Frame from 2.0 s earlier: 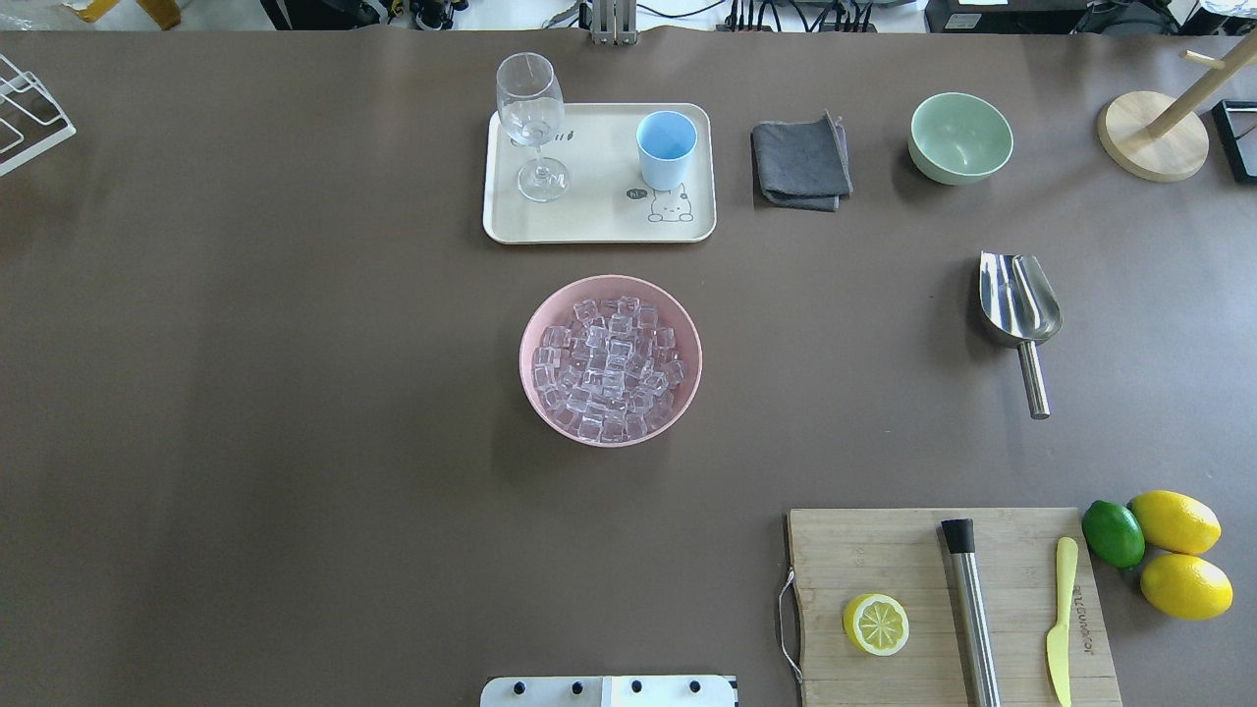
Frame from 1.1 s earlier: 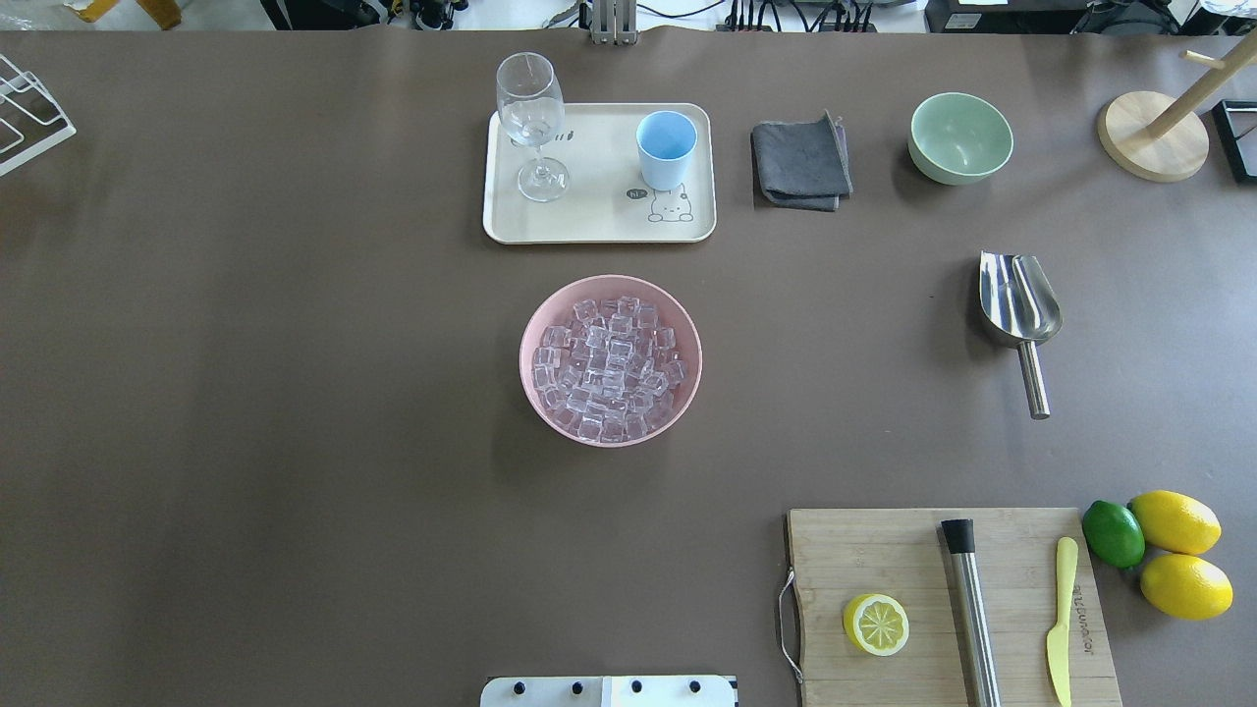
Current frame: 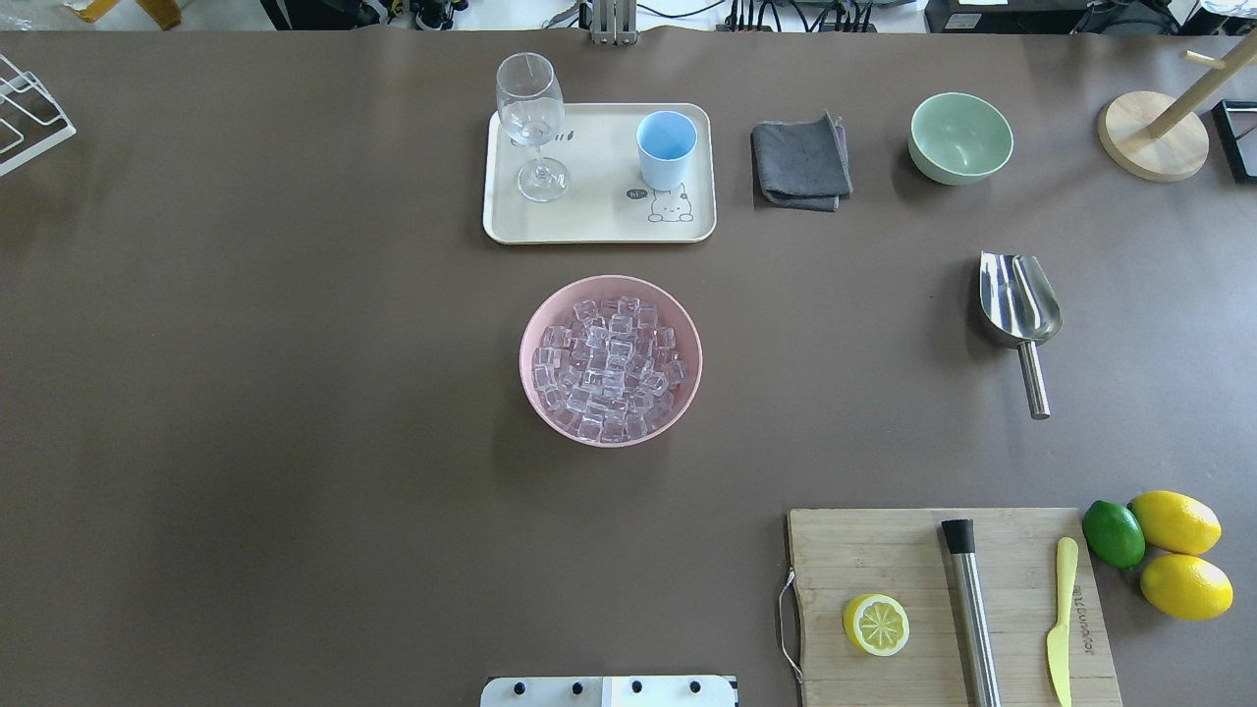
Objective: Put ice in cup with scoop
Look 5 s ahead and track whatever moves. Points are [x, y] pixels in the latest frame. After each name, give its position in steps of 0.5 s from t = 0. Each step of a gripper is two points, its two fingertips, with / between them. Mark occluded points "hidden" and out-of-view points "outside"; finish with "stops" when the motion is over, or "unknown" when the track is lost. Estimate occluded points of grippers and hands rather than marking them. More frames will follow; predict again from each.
metal scoop: [1023, 322] [1023, 322] [1023, 322] [1023, 322] [1023, 322] [1023, 320] [1023, 308] [1023, 295] [1012, 270] [999, 253] [971, 251]
robot's left gripper: outside [21, 290]/[86, 306] [155, 312]/[202, 343] [266, 378]/[295, 425] [358, 439]/[380, 497] [443, 470]/[465, 535] [469, 460]/[491, 527] [472, 419]/[496, 482] [488, 374]/[502, 440] [505, 352]/[509, 419] [524, 340]/[528, 406]
robot's right gripper: outside [1224, 308]/outside [1108, 318]/[1181, 328] [1029, 358]/[1102, 361] [1004, 402]/[1076, 398] [991, 395]/[1048, 392] [1007, 397]/[1023, 397] [1024, 383]/[1041, 381] [1031, 352]/[1047, 345] [1040, 333]/[1054, 322] [1050, 309]/[1060, 292]

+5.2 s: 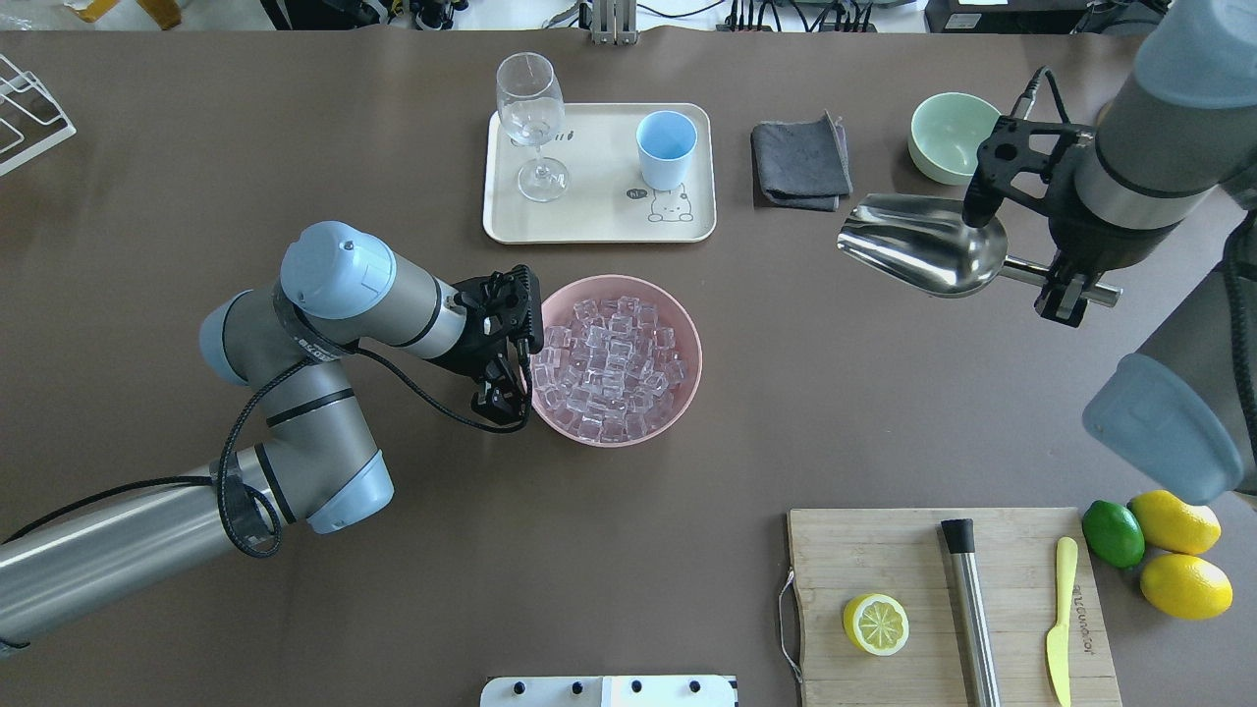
metal scoop: [956, 253] [874, 270] [798, 287] [770, 301] [742, 316] [714, 334] [685, 350] [662, 357] stops
robot's left gripper: [528, 341]/[532, 407] [512, 346]/[513, 412] [493, 345]/[492, 412] [495, 338]/[492, 405] [506, 333]/[513, 397] [530, 344]/[536, 409] [538, 346]/[544, 412] stops
robot's right gripper: [1043, 308]/[1050, 289] [1010, 323]/[1011, 302] [900, 291]/[898, 271] [843, 309]/[841, 290] [825, 314]/[824, 296] [802, 334]/[801, 316] [772, 355]/[772, 337] [737, 368]/[738, 350] [730, 371]/[732, 353] [732, 376]/[734, 358] [748, 384]/[751, 365]

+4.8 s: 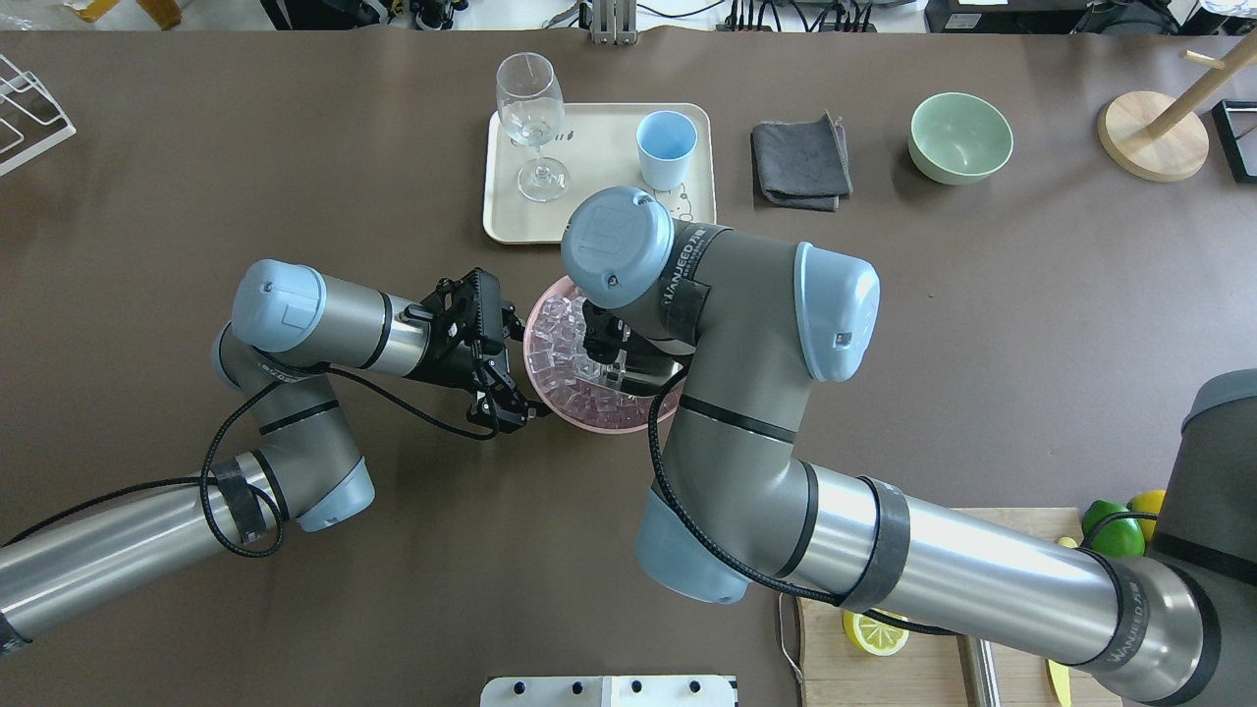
metal scoop: [658, 365] [660, 362] [650, 351] [652, 341] [656, 332] [737, 249] [774, 183] [772, 170] [770, 157] hidden hidden
robot's left gripper: [543, 346]/[550, 411] [543, 346]/[550, 411] [544, 346]/[549, 412] [543, 346]/[549, 412] [544, 345]/[550, 411] [542, 343]/[548, 409] [515, 344]/[521, 412] [471, 335]/[482, 404] [402, 310]/[425, 373] [318, 283]/[354, 336] [152, 230]/[203, 275]
robot's right gripper: [743, 381]/[745, 363] [744, 386]/[748, 368] [727, 388]/[734, 371] [727, 393]/[734, 376] [727, 395]/[736, 379] [787, 329]/[800, 317] [818, 270]/[831, 259] [817, 237]/[831, 228] [800, 222]/[815, 214] [792, 228]/[807, 219] [778, 217]/[793, 208]

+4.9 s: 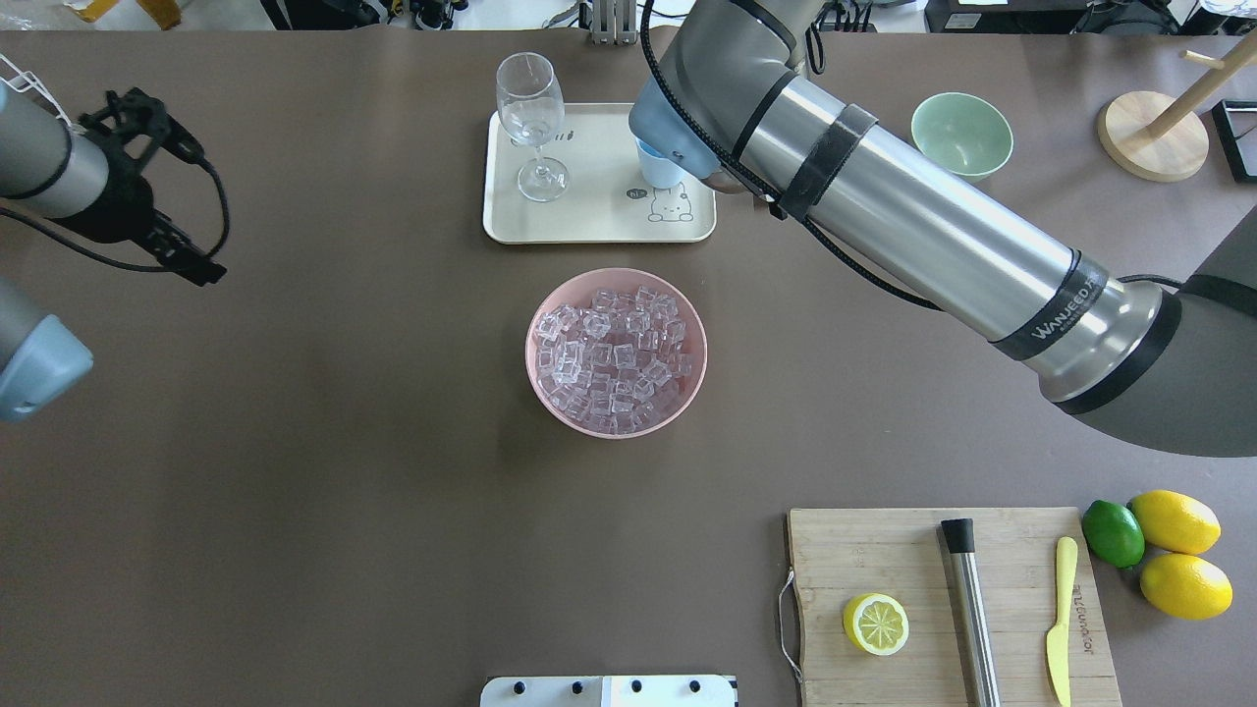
metal scoop: hidden hidden hidden [876, 131] [1043, 182] [1078, 248] [1071, 295] [1049, 322] stops
robot's left gripper: [177, 232]/[226, 278] outside outside outside outside stops
robot's right gripper: [780, 219]/[795, 210] [765, 203]/[780, 194] [795, 187]/[811, 177] [926, 199]/[943, 190] [1070, 273]/[1090, 267] [1100, 338]/[1119, 336] [1070, 369]/[1087, 369] [1049, 399]/[1066, 400] [1041, 404]/[1064, 404] [1024, 367]/[1096, 367] [1139, 243]/[1219, 247]

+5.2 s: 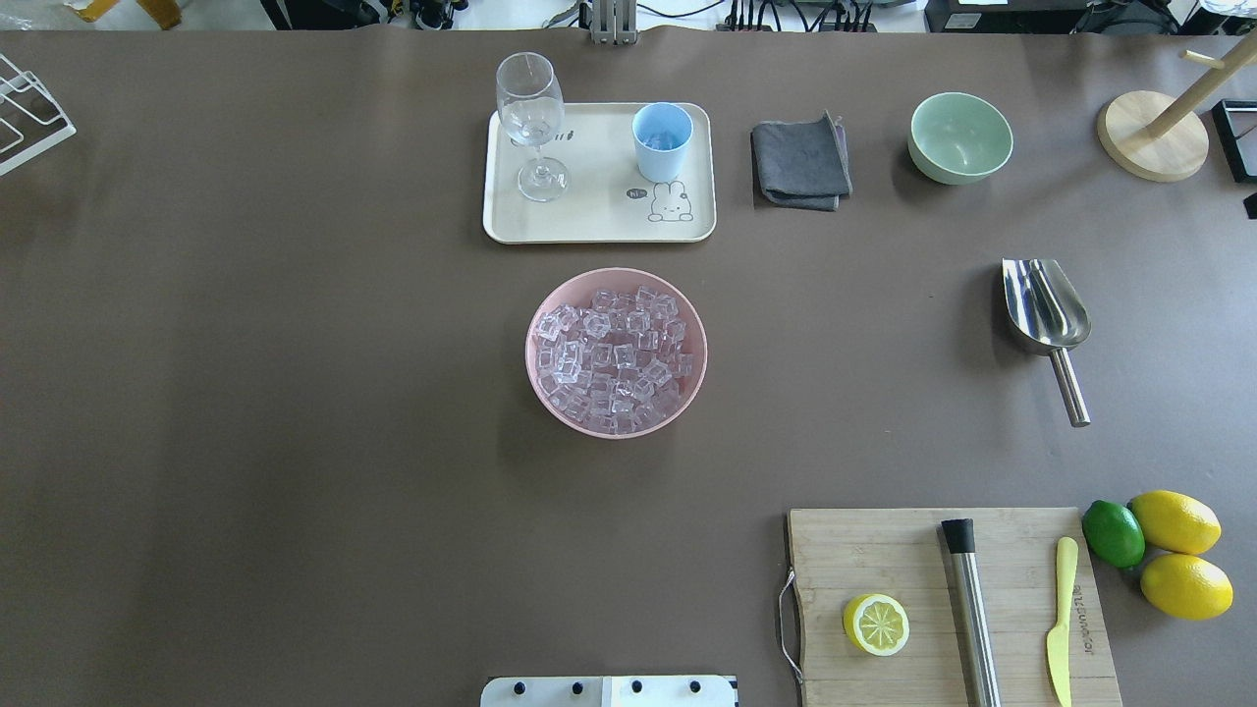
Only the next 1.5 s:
robot's right gripper: [1239, 214]/outside outside outside outside

